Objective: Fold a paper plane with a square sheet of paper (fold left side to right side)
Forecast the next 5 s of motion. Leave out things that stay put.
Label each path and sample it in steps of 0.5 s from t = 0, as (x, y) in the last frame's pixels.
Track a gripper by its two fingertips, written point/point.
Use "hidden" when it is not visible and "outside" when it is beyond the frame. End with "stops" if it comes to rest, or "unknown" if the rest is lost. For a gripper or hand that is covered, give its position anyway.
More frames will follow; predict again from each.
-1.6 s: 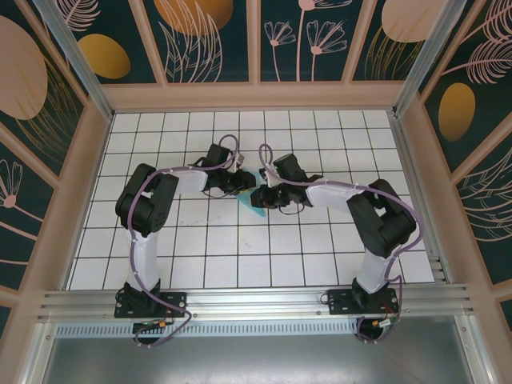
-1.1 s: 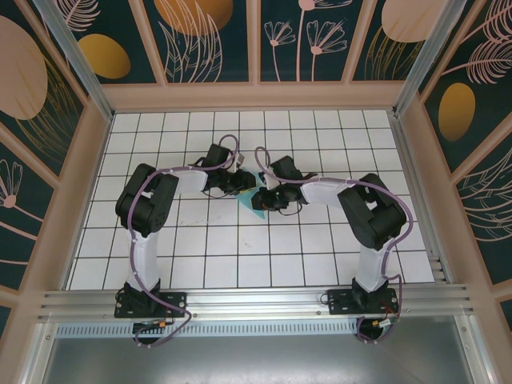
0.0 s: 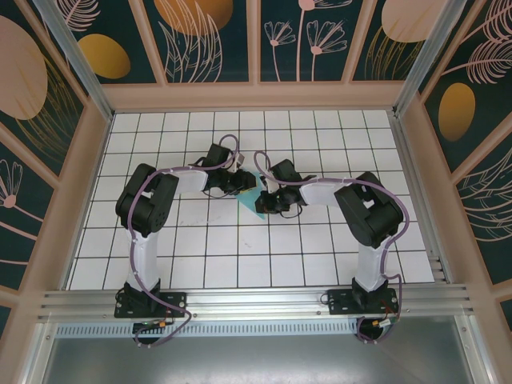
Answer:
robot's left gripper: (251, 188)/(256, 186) (251, 188)/(256, 186) (251, 189)/(257, 186) (251, 189)/(257, 186) (251, 189)/(257, 186) (251, 189)/(257, 186) (251, 188)/(258, 185) (247, 177)/(254, 174) (237, 167)/(244, 164) (246, 189)/(252, 187) (257, 202)/(262, 199)
robot's right gripper: (257, 211)/(259, 211) (258, 214)/(259, 213) (259, 216)/(260, 216) (260, 220)/(261, 220) (264, 226)/(265, 225) (255, 213)/(257, 213) (258, 216)/(259, 216) stops

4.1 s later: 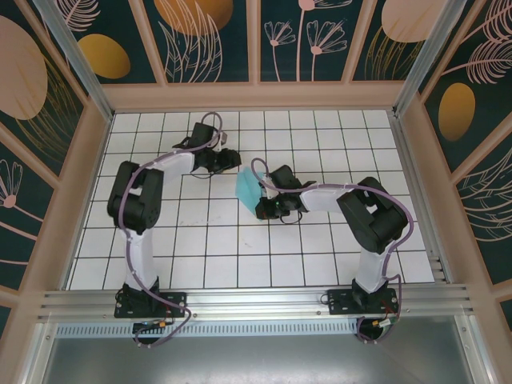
robot's left gripper: (233, 166)/(240, 163) (251, 196)/(257, 194) (257, 202)/(263, 200) (259, 200)/(264, 198) (260, 188)/(265, 185) (252, 171)/(258, 168) (229, 159)/(237, 155) (234, 180)/(241, 176) (256, 178)/(262, 175) (259, 183)/(265, 180) (259, 183)/(265, 180)
robot's right gripper: (258, 215)/(259, 215) (259, 215)/(259, 215) (259, 215)/(259, 215) (259, 215)/(260, 215) (260, 212)/(260, 212) (260, 212)/(260, 211) (273, 190)/(280, 190) (265, 186)/(272, 187) (268, 187)/(270, 187) (269, 189)/(272, 189) (264, 185)/(269, 185)

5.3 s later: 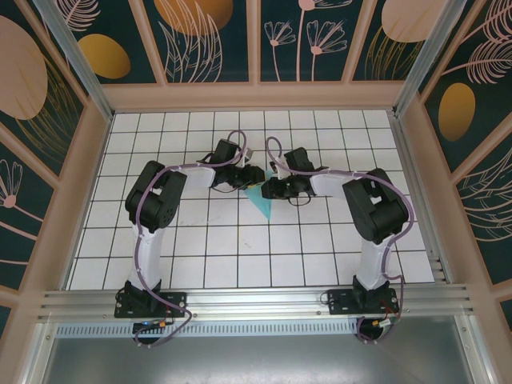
blue folded paper: (260, 190) (260, 190) (262, 188) (263, 186) (264, 184) (264, 183) (265, 182) (266, 182) (270, 183) (272, 183) (265, 169)
robot's left gripper: (259, 183)/(265, 180) (259, 182)/(265, 179) (261, 177)/(268, 174) (265, 169)/(272, 165) (249, 157)/(257, 152) (237, 169)/(245, 165) (253, 182)/(261, 179) (258, 183)/(266, 180) (265, 184)/(273, 181) (267, 184)/(274, 181) (241, 148)/(250, 144)
robot's right gripper: (262, 194)/(267, 194) (265, 196)/(268, 196) (266, 195)/(269, 195) (267, 193)/(269, 193) (266, 192)/(269, 192) (273, 178)/(281, 179) (272, 180)/(280, 183) (274, 183)/(275, 183) (276, 186)/(278, 186) (279, 187)/(280, 187) (279, 167)/(280, 167)

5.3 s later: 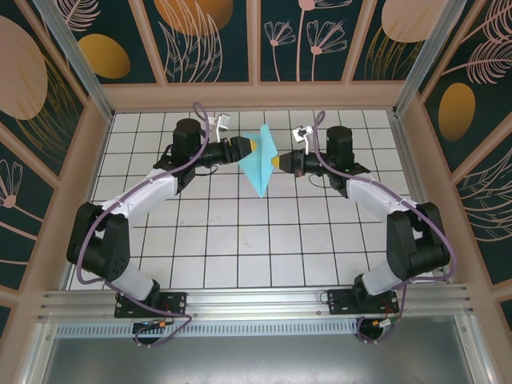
blue folded paper: (259, 158) (247, 160) (248, 158) (249, 158) (250, 161) (251, 166) (251, 166) (251, 165) (256, 162) (263, 159) (269, 163)
robot's left gripper: (248, 148)/(255, 145) (252, 147)/(256, 146) (254, 147)/(255, 147) (253, 149)/(256, 148) (254, 153)/(257, 152) (255, 159)/(257, 158) (255, 159)/(256, 159) (255, 157)/(255, 157) (255, 156)/(255, 156) (245, 154)/(251, 152) (186, 143)/(204, 140)
robot's right gripper: (273, 161)/(273, 161) (261, 163)/(261, 163) (260, 163)/(260, 163) (261, 164)/(261, 164) (262, 166)/(262, 165) (263, 166)/(263, 166) (263, 168)/(263, 167) (271, 173)/(275, 171) (257, 181)/(260, 180) (261, 183)/(261, 183) (275, 174)/(278, 174)

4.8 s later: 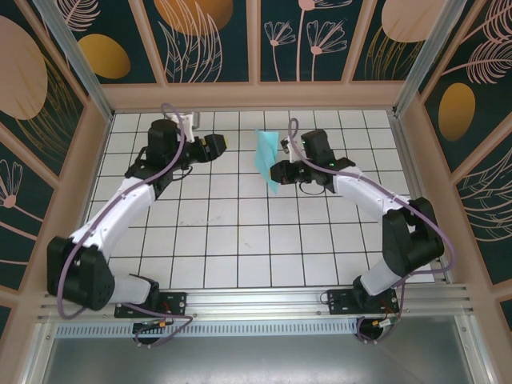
blue folded paper: (267, 158) (272, 170) (266, 186) (267, 187) (267, 188) (267, 189) (266, 192) (262, 195) (258, 198) stops
robot's left gripper: (212, 142)/(226, 140) (174, 154)/(193, 148) (171, 157)/(190, 151) (214, 178)/(227, 173) (249, 186)/(261, 180) (258, 185)/(264, 182) (261, 190)/(261, 189) (252, 190)/(252, 190) (250, 190)/(252, 190) (239, 186)/(244, 185) (237, 206)/(240, 205)
robot's right gripper: (269, 174)/(271, 174) (279, 185)/(282, 184) (266, 202)/(277, 194) (276, 182)/(295, 179) (293, 183)/(308, 186) (296, 182)/(310, 185) (291, 182)/(300, 184) (266, 195)/(271, 195) (253, 201)/(257, 201) stops

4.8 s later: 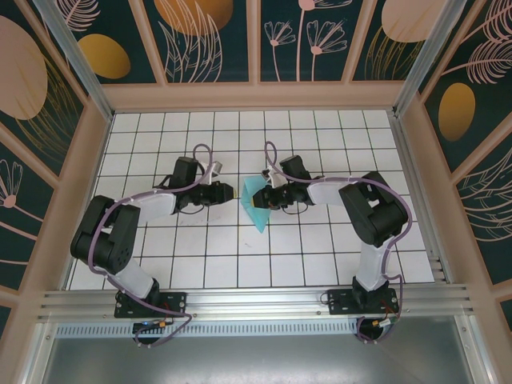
blue folded paper: (257, 201) (257, 200) (257, 199) (257, 198) (257, 197) (256, 197) (259, 197) (264, 198) (267, 200) stops
robot's left gripper: (233, 195)/(236, 194) (244, 213)/(246, 212) (248, 207)/(249, 206) (249, 206)/(250, 205) (231, 194)/(236, 192) (241, 191)/(247, 188) (251, 186)/(251, 186) (258, 184)/(259, 184) stops
robot's right gripper: (252, 204)/(255, 205) (252, 204)/(255, 204) (253, 204)/(255, 204) (253, 204)/(255, 204) (253, 206)/(255, 206) (252, 204)/(254, 205) (252, 203)/(256, 204) (280, 181)/(288, 183) (274, 183)/(281, 185) (273, 185)/(275, 186) (272, 188)/(277, 189)

